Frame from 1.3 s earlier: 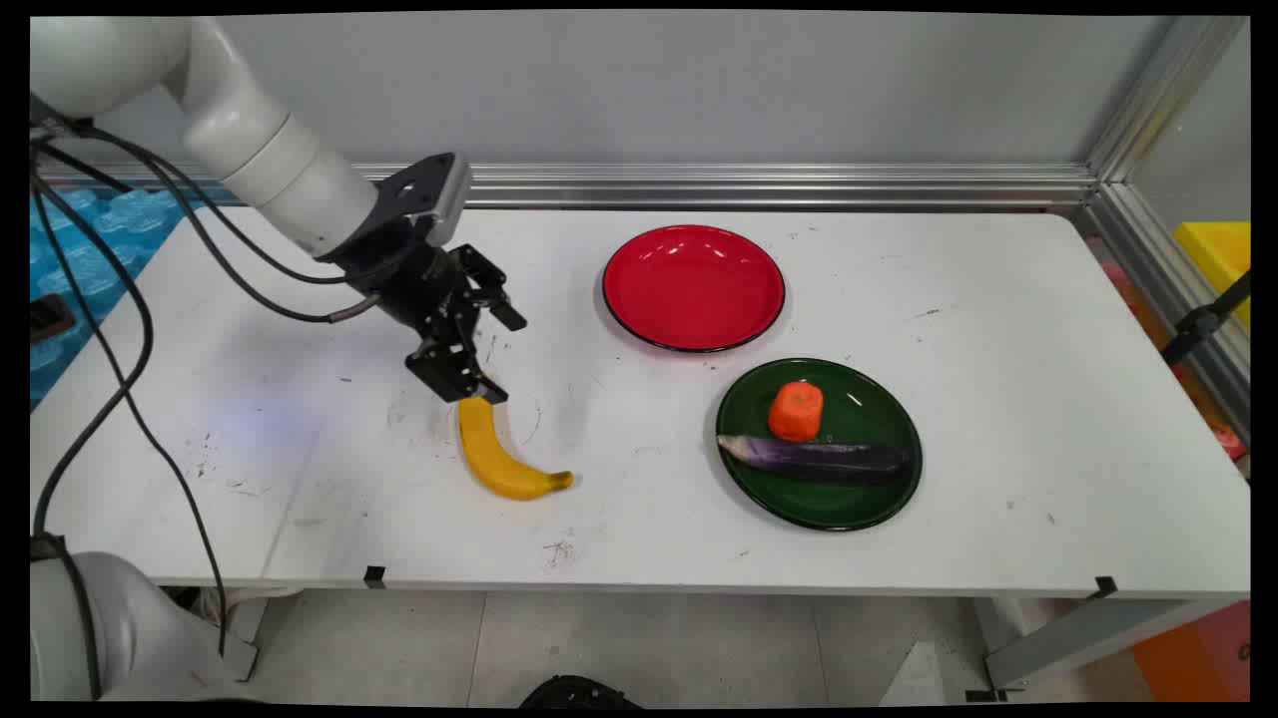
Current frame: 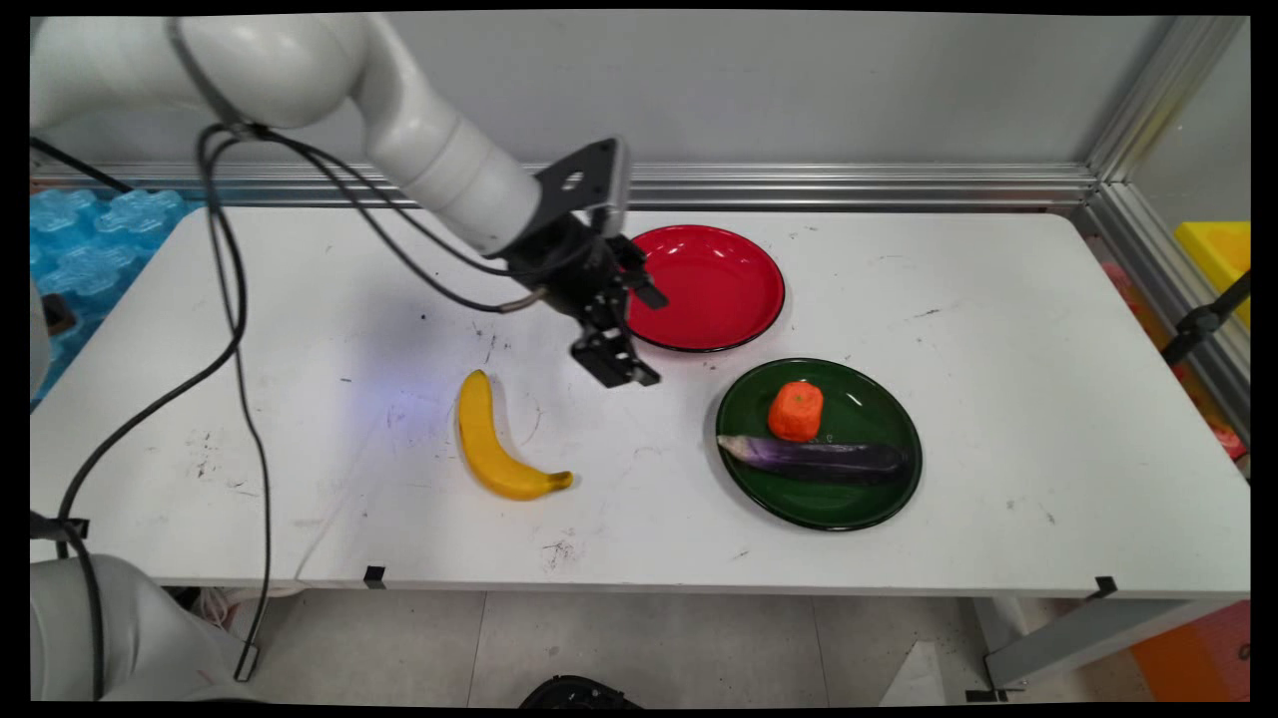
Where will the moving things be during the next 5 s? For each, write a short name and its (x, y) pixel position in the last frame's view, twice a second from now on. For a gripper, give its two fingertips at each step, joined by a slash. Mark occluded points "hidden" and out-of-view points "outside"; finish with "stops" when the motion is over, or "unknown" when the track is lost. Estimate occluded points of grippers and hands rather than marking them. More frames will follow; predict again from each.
orange carrot piece: (795, 411) (795, 411) (795, 411) (795, 411) (795, 411) (799, 408) (804, 380) (779, 331) (737, 286) (697, 252) (678, 246)
black robot gripper: (655, 381)/(665, 303) (728, 392)/(734, 317) (777, 413)/(779, 339) (791, 422)/(794, 351) (805, 431)/(809, 361) (811, 423)/(810, 373) (816, 394)/(815, 350) (791, 346)/(793, 302) (748, 302)/(752, 260) (707, 267)/(711, 228) (688, 260)/(692, 222)

